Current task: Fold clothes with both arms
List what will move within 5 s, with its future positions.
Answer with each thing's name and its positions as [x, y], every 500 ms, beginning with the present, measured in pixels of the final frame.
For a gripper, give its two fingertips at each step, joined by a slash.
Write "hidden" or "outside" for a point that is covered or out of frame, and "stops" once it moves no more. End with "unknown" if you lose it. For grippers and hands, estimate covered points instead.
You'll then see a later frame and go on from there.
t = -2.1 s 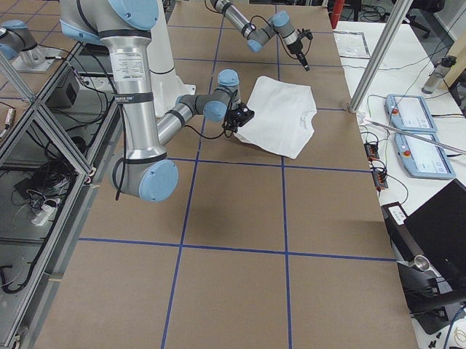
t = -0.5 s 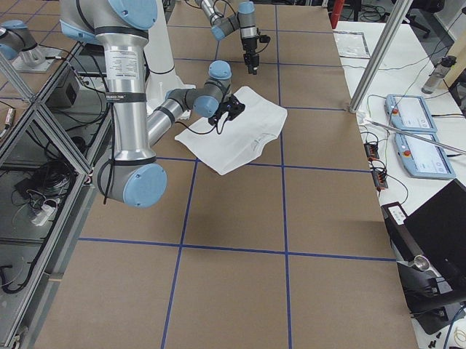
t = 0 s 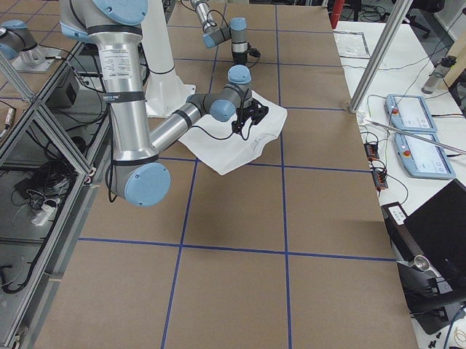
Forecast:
white cloth garment: [234, 130] [234, 130] [234, 130] [244, 123] [252, 118] [257, 116] [262, 113] stops
robot's left gripper: [240, 85]/[245, 87] [239, 88]/[244, 91] [241, 89]/[243, 90] [251, 85]/[251, 85] [281, 77]/[281, 77] [309, 80]/[310, 80] [310, 76]/[313, 77] [303, 71]/[305, 72] stops
robot's right gripper: [253, 121]/[241, 134] [255, 124]/[243, 137] [255, 127]/[243, 139] [255, 128]/[243, 140] [257, 128]/[245, 140] [258, 120]/[246, 132] [251, 115]/[241, 127] [241, 115]/[230, 126] [232, 118]/[220, 129] [226, 126]/[214, 135] [222, 127]/[211, 136]

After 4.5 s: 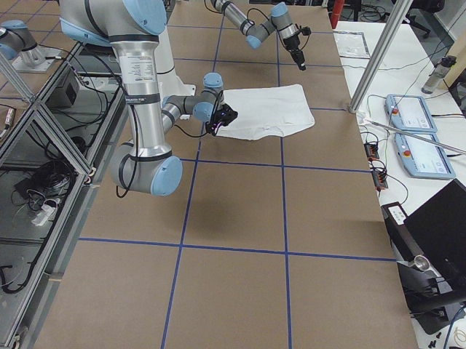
white cloth garment: [265, 112] [265, 112] [265, 112] [264, 112] [260, 112] [256, 113] [253, 113] [253, 113] [253, 112] [254, 112] [259, 112]
robot's left gripper: [302, 70]/[304, 71] [302, 70]/[304, 71] [301, 69]/[304, 70] [300, 68]/[302, 69] [267, 69]/[270, 69] [229, 76]/[232, 76] [209, 84]/[213, 86] [205, 87]/[209, 88] [206, 88]/[207, 88] [207, 82]/[207, 82] [216, 73]/[216, 73]
robot's right gripper: [226, 126]/[214, 135] [222, 127]/[211, 136] [219, 130]/[213, 134] [216, 129]/[215, 129] [213, 124]/[212, 125] [205, 120]/[204, 120] [202, 119]/[202, 119] [202, 118]/[201, 119] [202, 118]/[201, 118] [202, 116]/[201, 116] [215, 107]/[214, 107]

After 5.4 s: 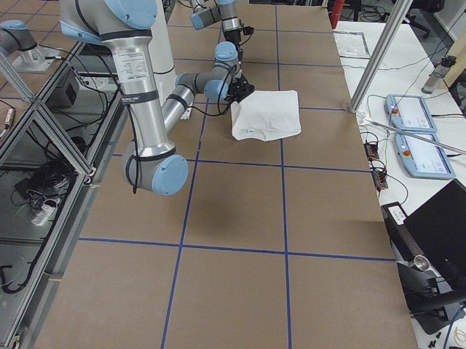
white cloth garment: [262, 111] [267, 112] [272, 113] stops
robot's left gripper: [238, 71]/[238, 71] [263, 70]/[263, 70] [277, 76]/[277, 76] [289, 81]/[290, 81] [296, 75]/[299, 76] [295, 64]/[296, 66] [292, 37]/[291, 41] [287, 12]/[284, 16] [282, 2]/[278, 8] stops
robot's right gripper: [238, 102]/[237, 102] [267, 105]/[266, 105] [283, 111]/[282, 112] [291, 117]/[290, 118] [309, 119]/[301, 130] [319, 146]/[314, 163] [311, 193]/[313, 214] [289, 222]/[292, 246] [272, 220]/[274, 244] stops

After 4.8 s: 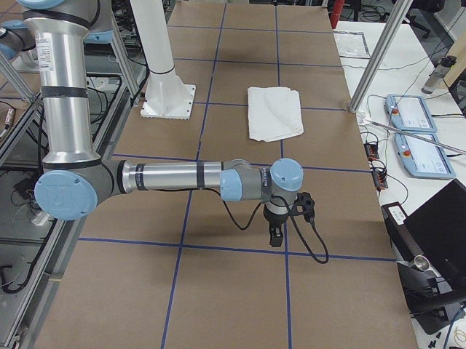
robot's left gripper: [281, 0]/[276, 7] [281, 0]/[275, 6] outside/[273, 4] outside/[271, 2] outside outside stops
robot's right gripper: [269, 219]/[273, 243] [271, 217]/[274, 241] [272, 210]/[274, 234] stops

